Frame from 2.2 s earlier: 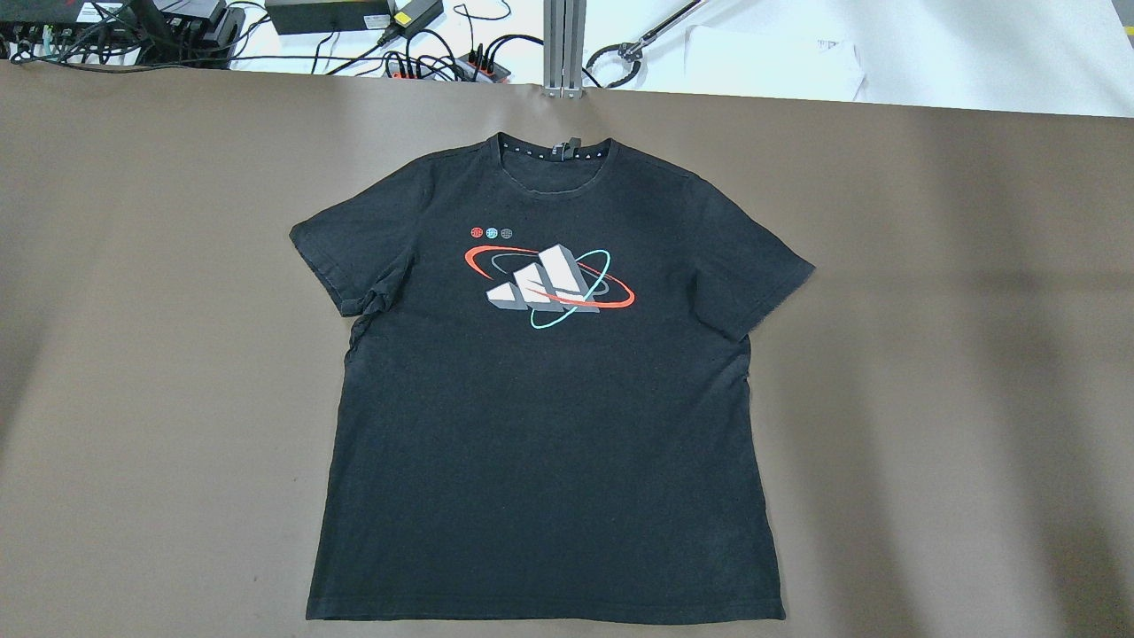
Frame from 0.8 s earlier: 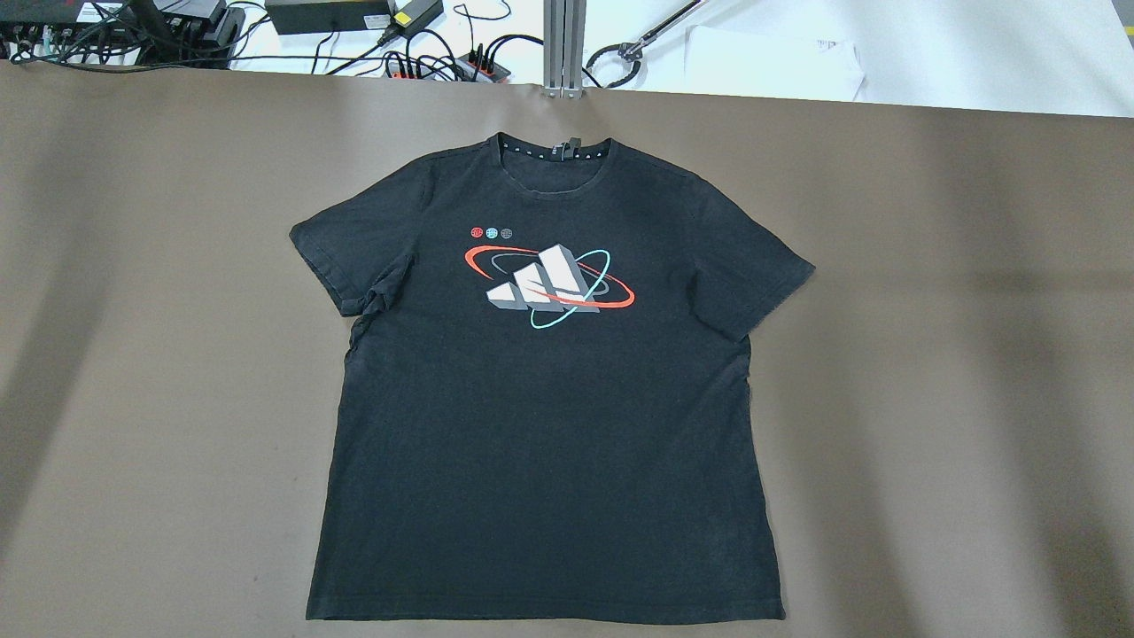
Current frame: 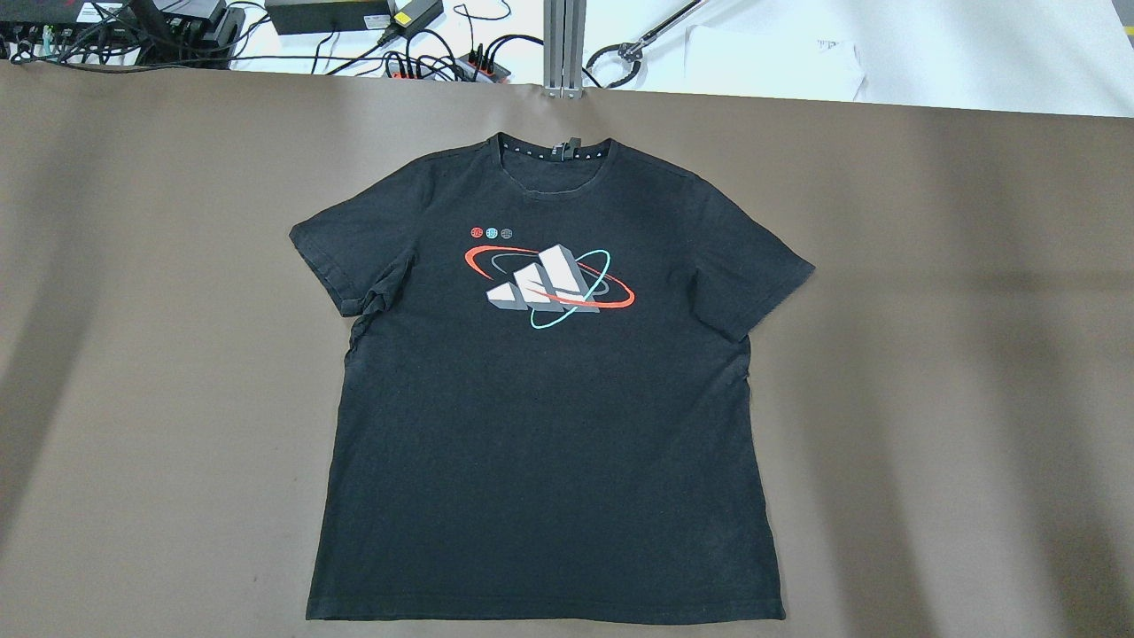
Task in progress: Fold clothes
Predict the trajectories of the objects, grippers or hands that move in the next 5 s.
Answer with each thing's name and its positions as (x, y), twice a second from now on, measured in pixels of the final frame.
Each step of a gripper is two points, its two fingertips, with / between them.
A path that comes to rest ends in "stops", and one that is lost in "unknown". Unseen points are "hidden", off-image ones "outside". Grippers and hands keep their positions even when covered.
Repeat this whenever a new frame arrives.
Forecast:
robot's left gripper: outside outside/(5, 148) (130, 150)/(183, 184) (243, 193)/(293, 214) (277, 219)/(326, 235) (292, 228)/(319, 237) (307, 232)/(308, 233) (320, 224)/(321, 224) (365, 195)/(366, 195) (432, 198)/(433, 198) (495, 229)/(497, 229)
robot's right gripper: outside outside (954, 252)/(1017, 229) (868, 266)/(926, 246) (861, 269)/(919, 249) stops

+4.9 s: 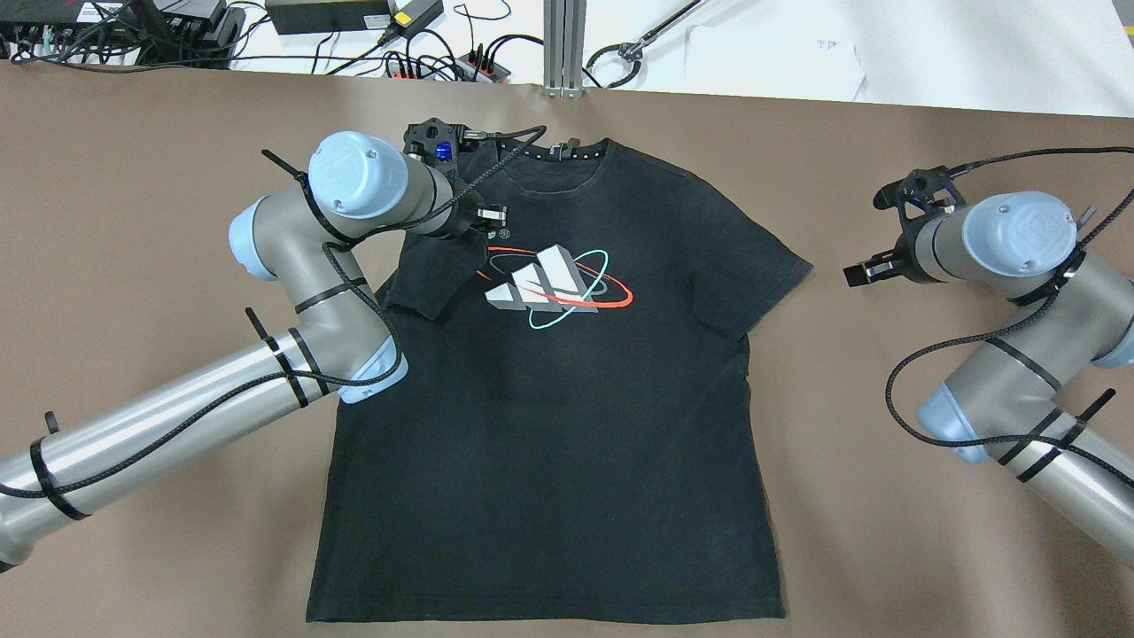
robot's left gripper: (489, 225)/(491, 225) (504, 235)/(505, 235) (513, 242)/(517, 242) (520, 246)/(556, 245) (512, 246)/(569, 242) (511, 252)/(568, 248) (511, 253)/(568, 249) (510, 253)/(566, 250) (491, 238)/(547, 238) (430, 223)/(484, 231) (420, 218)/(473, 227)
robot's right gripper: (857, 273)/(914, 253) (855, 274)/(913, 255) (854, 274)/(912, 255) (841, 268)/(898, 248) (796, 244)/(850, 238) (786, 253)/(834, 255) (789, 265)/(817, 266) (799, 263)/(799, 263) (777, 236)/(777, 236) (692, 204)/(692, 204) (620, 229)/(620, 230)

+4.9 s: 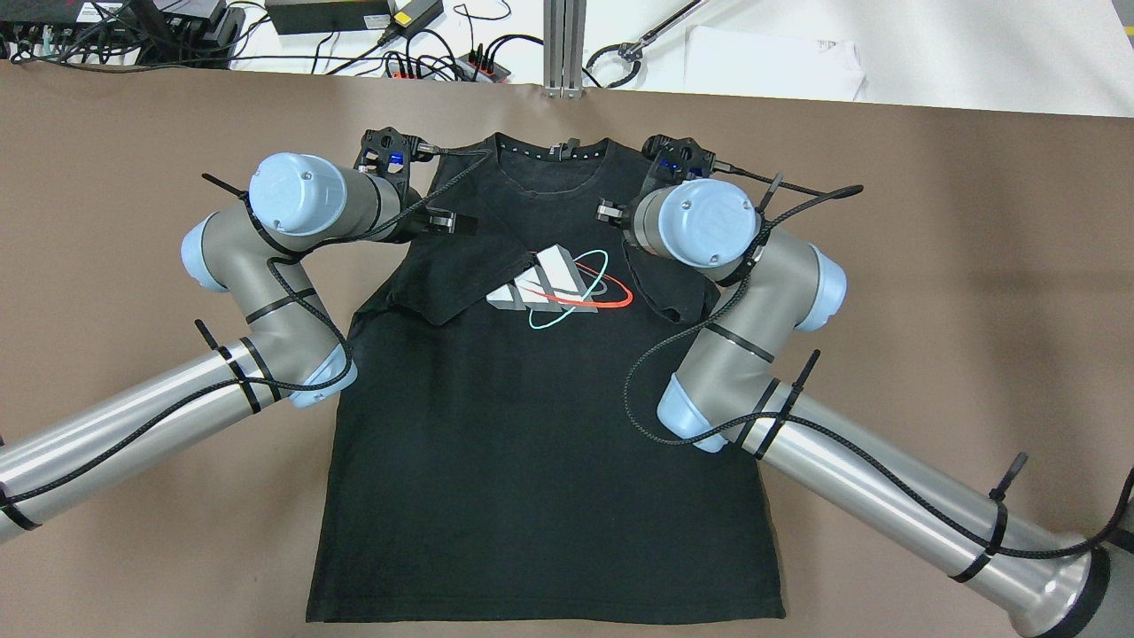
robot's left gripper: (420, 218)/(473, 227) (419, 217)/(472, 227) (421, 214)/(474, 223) (409, 234)/(463, 235) (359, 341)/(411, 329) (322, 481)/(370, 462) (286, 579)/(335, 562) (290, 614)/(339, 598) (300, 625)/(341, 613) (311, 624)/(335, 617) (308, 621)/(332, 614)
robot's right gripper: (626, 225)/(627, 225) (603, 241)/(604, 241) (591, 242)/(624, 249) (602, 278)/(663, 286) (626, 374)/(687, 393) (662, 473)/(719, 502) (744, 538)/(797, 566) (754, 543)/(806, 570) stops

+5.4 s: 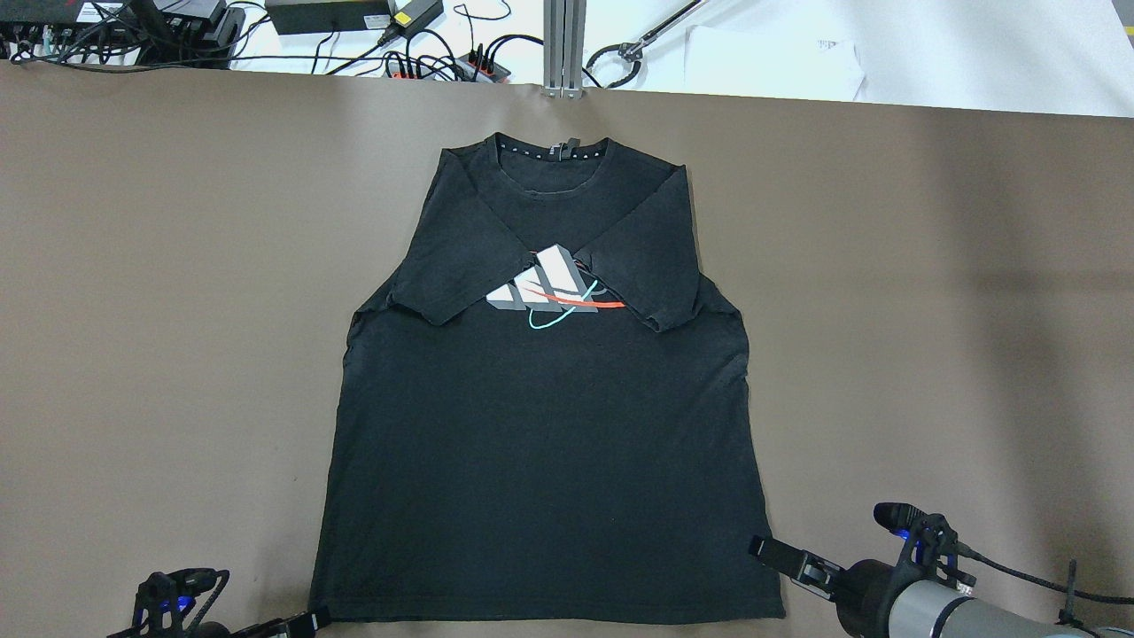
robot's left gripper: (312, 619)/(333, 613) (313, 615)/(327, 611) (310, 605)/(326, 601) (313, 606)/(329, 602) (321, 604)/(323, 604) (322, 603)/(323, 603) (322, 603)/(323, 603) (321, 604)/(322, 603) (321, 603)/(323, 603) (325, 596)/(326, 596) (337, 518)/(339, 517)
robot's right gripper: (754, 543)/(806, 571) (755, 544)/(807, 571) (755, 544)/(807, 571) (755, 544)/(807, 571) (755, 544)/(807, 571) (776, 553)/(829, 578) (767, 582)/(811, 599) (759, 594)/(791, 606) (765, 603)/(774, 606) (761, 602)/(762, 602) (757, 542)/(758, 542)

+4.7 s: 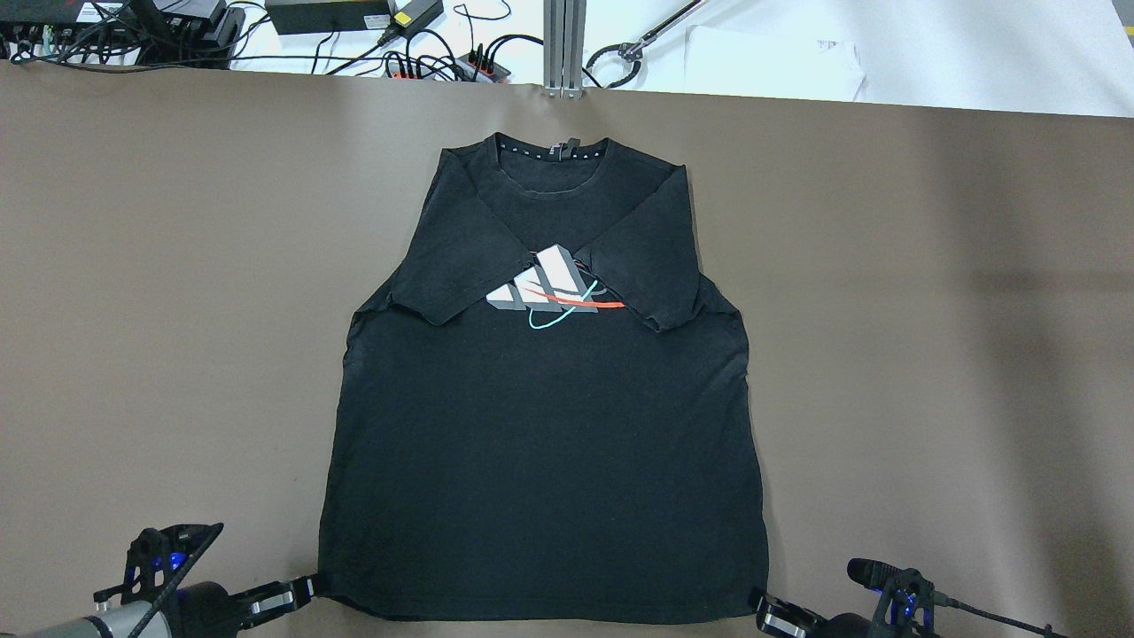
black printed T-shirt: (546, 397) (550, 375) (543, 405) (533, 449) (529, 481) (527, 507) (528, 481) (530, 436) (531, 428) stops
robot's left gripper: (328, 581)/(329, 581) (347, 473)/(349, 472) (363, 395)/(365, 395) (313, 530)/(315, 530) outside (244, 594)/(246, 594) (302, 421)/(304, 421) (337, 298)/(339, 298) (358, 263)/(359, 263) (366, 279)/(368, 279) (338, 277)/(360, 279)
robot's right gripper: (754, 596)/(755, 596) (760, 503)/(761, 503) (748, 438)/(749, 438) (758, 603)/(760, 603) outside outside (762, 527)/(764, 527) (754, 429)/(756, 429) (754, 379)/(756, 379) (741, 374)/(743, 375) (731, 364)/(750, 365)

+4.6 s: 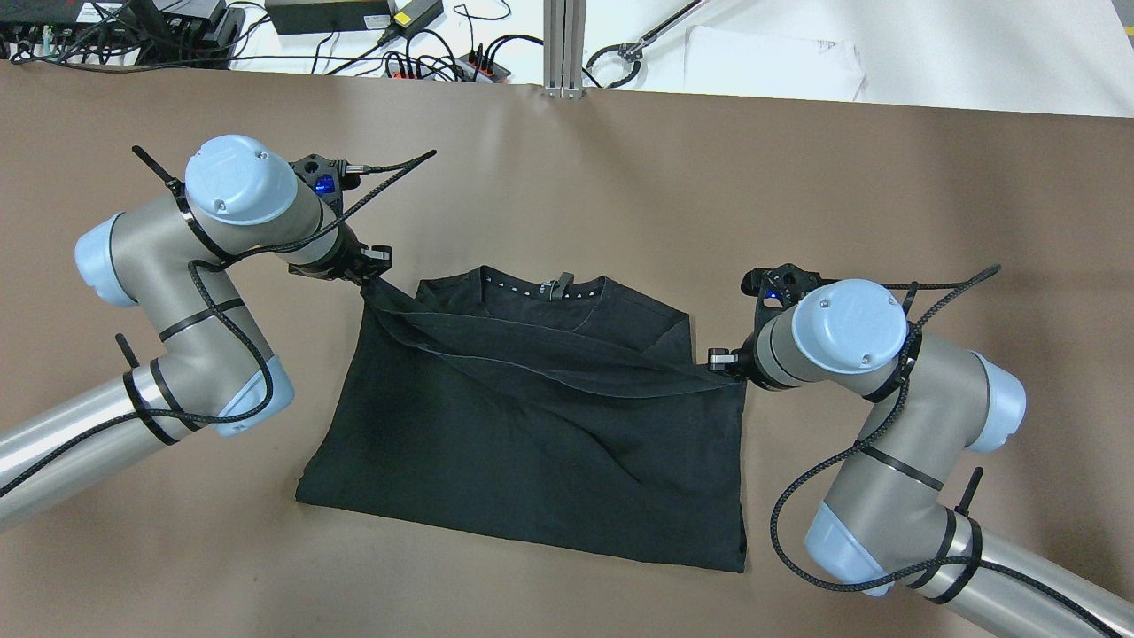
black printed T-shirt: (532, 425) (532, 425) (532, 425) (532, 425) (532, 425) (532, 425) (527, 424) (520, 414) (509, 378) (499, 342) (491, 318)
robot's left gripper: (367, 279)/(368, 279) (328, 276)/(354, 279) (260, 309)/(312, 323) (271, 402)/(319, 416) (296, 456)/(342, 470) (309, 478)/(345, 491) (327, 484)/(332, 486) (297, 439)/(299, 440) (299, 296)/(301, 296) (368, 186)/(370, 186) (410, 144)/(413, 144)
robot's right gripper: (740, 374)/(741, 374) (731, 361)/(752, 362) (719, 357)/(780, 358) stops

